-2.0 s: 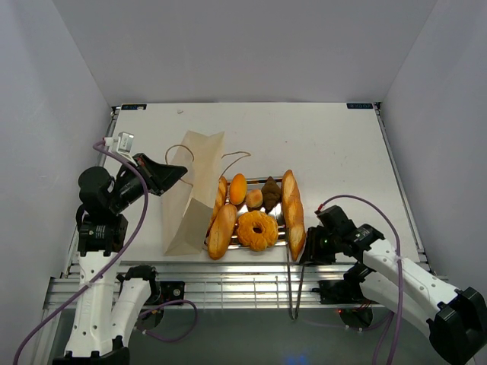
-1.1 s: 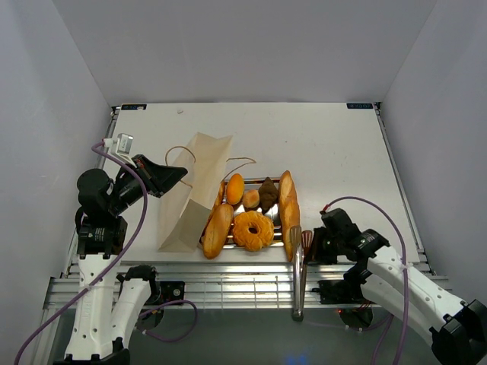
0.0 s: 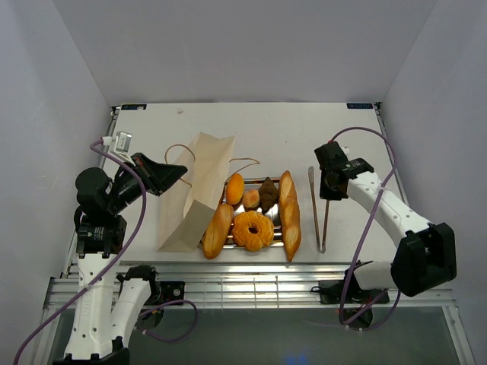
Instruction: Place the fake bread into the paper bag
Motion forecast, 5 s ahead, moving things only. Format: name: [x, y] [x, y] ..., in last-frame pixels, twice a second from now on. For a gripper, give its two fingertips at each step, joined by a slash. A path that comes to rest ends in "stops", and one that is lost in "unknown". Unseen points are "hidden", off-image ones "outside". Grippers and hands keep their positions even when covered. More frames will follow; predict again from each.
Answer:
metal tongs: [320, 209] [317, 198] [324, 196] [326, 195] [326, 195] [325, 194] [324, 192] [314, 209] [313, 227] [317, 228] [323, 226]
robot's right gripper: [329, 198]/[329, 198] [325, 184]/[326, 184] [320, 183]/[325, 183] [315, 188]/[339, 190] [318, 199]/[337, 201] [323, 197]/[330, 198] [324, 195]/[325, 195] [309, 210]/[314, 211] [307, 228]/[312, 229] [308, 231]/[315, 233] [316, 224]/[325, 226]

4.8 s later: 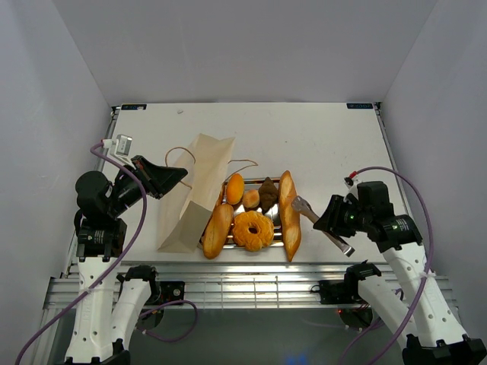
metal tongs: [322, 226] [326, 227] [323, 229] [320, 230] [318, 231] [317, 233] [316, 225] [315, 216] [315, 201] [308, 194] [299, 205]
long baguette: [289, 215] [289, 215] [289, 215] [289, 215] [289, 215] [288, 212] [283, 200] [277, 189] [266, 170] [250, 167] [236, 192]
robot's right gripper: [314, 226]/[322, 228] [318, 227]/[327, 230] [315, 229]/[325, 232] [313, 232]/[323, 235] [311, 231]/[321, 233] [313, 236]/[315, 236] [313, 231]/[314, 231] [310, 224]/[311, 224] [310, 202]/[311, 202] [303, 187]/[303, 188] [292, 211]/[293, 211]

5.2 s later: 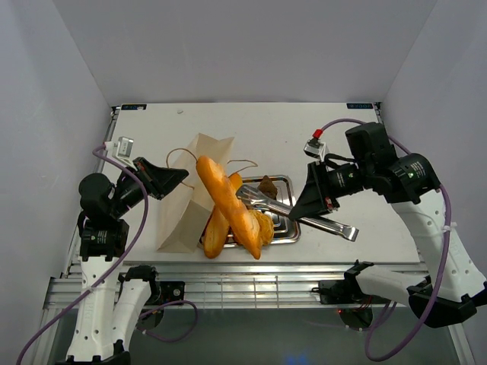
brown paper bag: [192, 195] [182, 207] [183, 209] [183, 210] [183, 210] [182, 211] [181, 212] [185, 213] [189, 214] [193, 215] [194, 214]
metal tongs: [295, 213] [282, 198] [269, 194] [256, 191] [252, 188] [252, 185] [251, 183] [253, 182] [255, 183] [256, 185] [261, 186]
long baguette: [230, 206] [222, 194] [214, 193] [205, 192] [203, 191] [203, 190] [204, 194] [207, 197] [211, 203] [214, 209] [213, 213]
robot's left gripper: [187, 171]/[187, 171] [187, 172]/[187, 172] [189, 173]/[189, 173] [192, 178]/[192, 178] stops
robot's right gripper: [288, 217]/[289, 217] [273, 202]/[274, 203] [256, 207]/[257, 208] [249, 197]/[251, 197] [245, 183]/[247, 183] [246, 186]/[248, 188] [244, 186]/[249, 188] [246, 185]/[250, 187] [247, 187]/[253, 190] [250, 189]/[256, 192] [254, 191]/[260, 195]

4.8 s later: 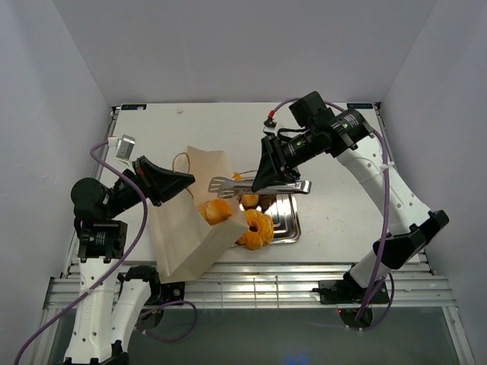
brown paper bag: [193, 215] [195, 213] [202, 175] [194, 147] [173, 153] [166, 155] [162, 153] [161, 152] [158, 155] [157, 157] [155, 158]
metal tongs: [258, 187] [269, 183] [299, 155] [302, 152] [299, 161] [302, 180] [304, 197] [291, 214] [270, 229] [260, 243] [255, 243]
robot's left gripper: [194, 176]/[194, 176] [193, 171]/[193, 171] [195, 124]/[195, 124] [195, 94]/[195, 94] [155, 145]/[155, 145] [146, 147]/[146, 147] [129, 138]/[129, 138] [126, 136]/[126, 136] [124, 131]/[124, 131] stops
robot's right gripper: [252, 190]/[259, 194] [262, 185]/[268, 188] [296, 157]/[300, 161] [295, 157]/[299, 160] [294, 162]/[298, 164] [295, 181]/[300, 182] [299, 197]/[305, 199] [290, 214]/[297, 216] [264, 227]/[270, 228] [255, 245]/[262, 248] [251, 245]/[259, 249]

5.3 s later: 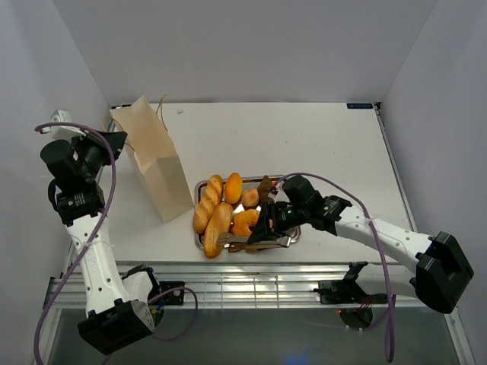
metal tongs: [253, 243] [248, 241] [245, 239] [242, 224] [230, 199] [203, 168] [187, 150] [186, 148] [185, 149] [184, 151] [185, 175]
smooth oblong bread loaf: [218, 230] [218, 230] [217, 230] [211, 211] [192, 177] [157, 144] [137, 122] [139, 119] [138, 122] [138, 127] [139, 139]
robot's left gripper: [124, 132]/[124, 132] [120, 135]/[127, 129] [116, 133]/[124, 126] [115, 134]/[123, 127] [112, 134]/[119, 128] [111, 135]/[114, 133] stops
robot's right gripper: [247, 243]/[256, 248] [244, 242]/[253, 247] [240, 240]/[249, 244] [246, 240]/[253, 242] [226, 193]/[232, 193] [195, 154]/[200, 150] [182, 156]/[187, 152] [183, 152]/[189, 148] [184, 158]/[190, 155] stops

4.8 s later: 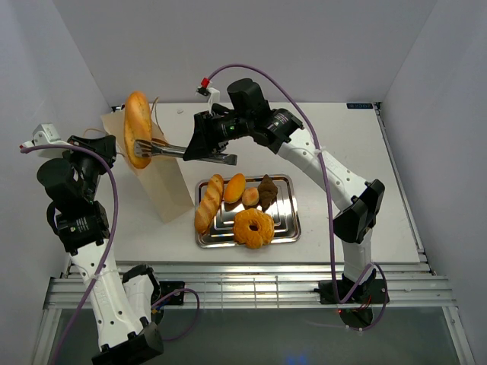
metal tongs: [184, 153] [187, 210] [189, 260] [187, 274] [187, 274] [187, 274] [187, 274] [187, 275] [198, 260] [256, 214] [294, 170]
smooth oblong bread loaf: [138, 130] [140, 154] [142, 170] stops
robot's left gripper: [109, 137]/[111, 135] [109, 137]/[111, 136] [111, 139]/[113, 137] [112, 141]/[117, 137] [119, 145]/[125, 139] [120, 145]/[127, 139] [121, 145]/[128, 140] [121, 145]/[128, 139] [120, 143]/[127, 137] stops
robot's right gripper: [183, 158]/[191, 154] [183, 158]/[190, 154] [202, 212]/[209, 205] [200, 257]/[205, 246] [205, 289]/[209, 278] [210, 294]/[213, 285] [211, 291]/[212, 287] [211, 285]/[211, 285] [209, 258]/[209, 258] [251, 209]/[251, 209] [308, 145]/[308, 145]

